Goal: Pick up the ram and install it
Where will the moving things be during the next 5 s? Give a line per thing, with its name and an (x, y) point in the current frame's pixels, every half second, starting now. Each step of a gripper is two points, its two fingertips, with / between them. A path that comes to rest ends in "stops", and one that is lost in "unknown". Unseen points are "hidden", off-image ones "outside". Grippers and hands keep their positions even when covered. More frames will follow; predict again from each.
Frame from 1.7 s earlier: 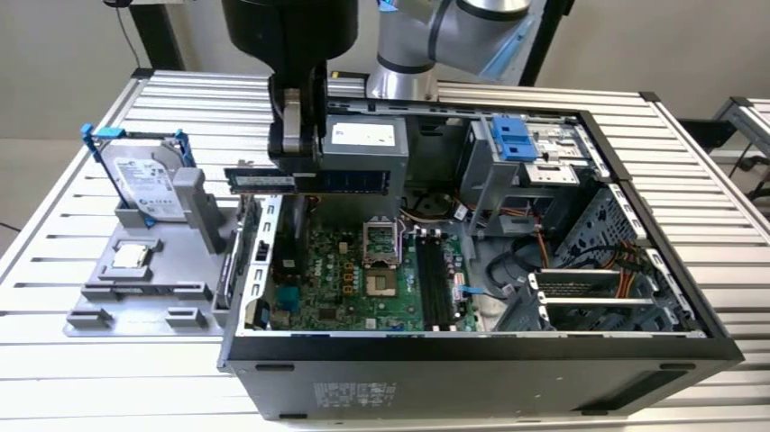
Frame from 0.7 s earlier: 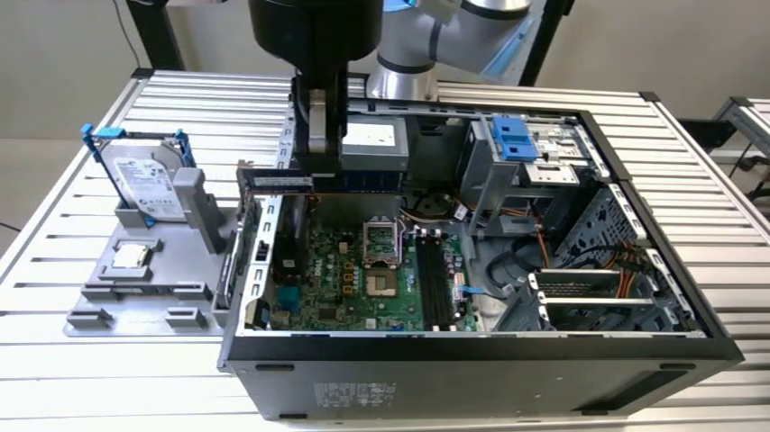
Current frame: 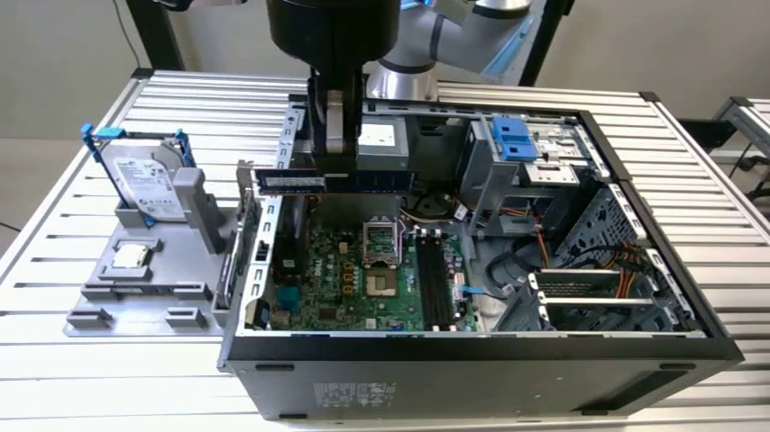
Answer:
blue RAM stick: (334, 181) (343, 181) (353, 181) (362, 182) (371, 182) (379, 182) (388, 182) (397, 182) (406, 182) (414, 182) (422, 182)
gripper: (339, 185)/(339, 185) (347, 185)/(347, 185) (356, 185)/(356, 185) (365, 185)/(365, 185) (374, 185)/(374, 185) (382, 186)/(382, 186) (391, 186)/(391, 186) (399, 186)/(399, 186) (407, 186)/(407, 186) (415, 186)/(415, 186) (423, 186)/(423, 186)

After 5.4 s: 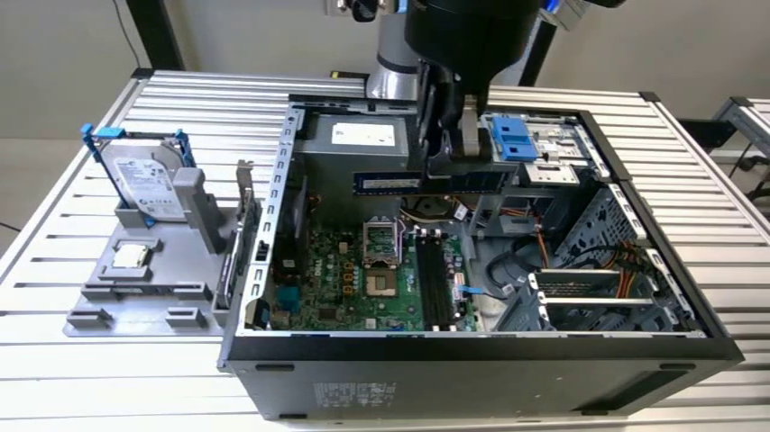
blue RAM stick: (428, 182) (434, 182) (441, 182) (449, 182) (457, 182) (469, 182) (480, 182) (492, 181) (501, 181) (510, 181) (520, 181)
gripper: (430, 186)/(430, 186) (437, 186)/(437, 186) (441, 186)/(441, 186) (447, 186)/(447, 186) (456, 185)/(456, 185) (467, 184)/(467, 184) (479, 184)/(479, 184) (491, 184)/(491, 184) (502, 184)/(502, 184) (513, 184)/(513, 184) (519, 184)/(519, 184)

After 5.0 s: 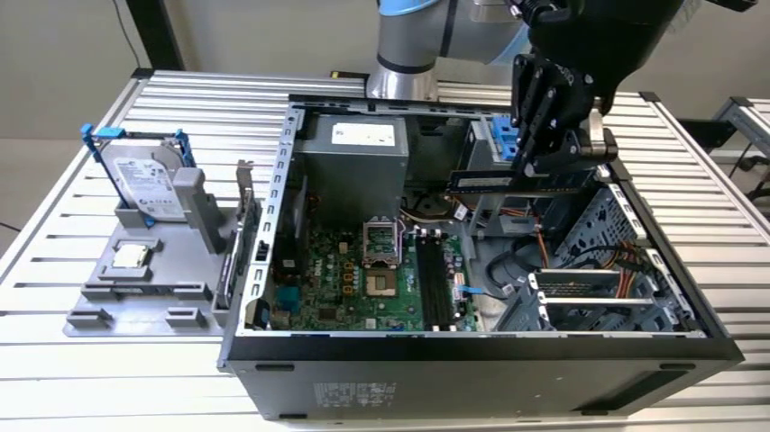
blue RAM stick: (520, 181) (520, 181) (519, 179) (518, 175) (517, 169) (516, 163) (514, 156) (514, 152) stops
gripper: (519, 184)/(519, 184) (519, 184)/(519, 184) (519, 184)/(519, 184) (517, 178)/(517, 178) (514, 173)/(514, 173) (512, 165)/(512, 165) (511, 159)/(511, 159) stops

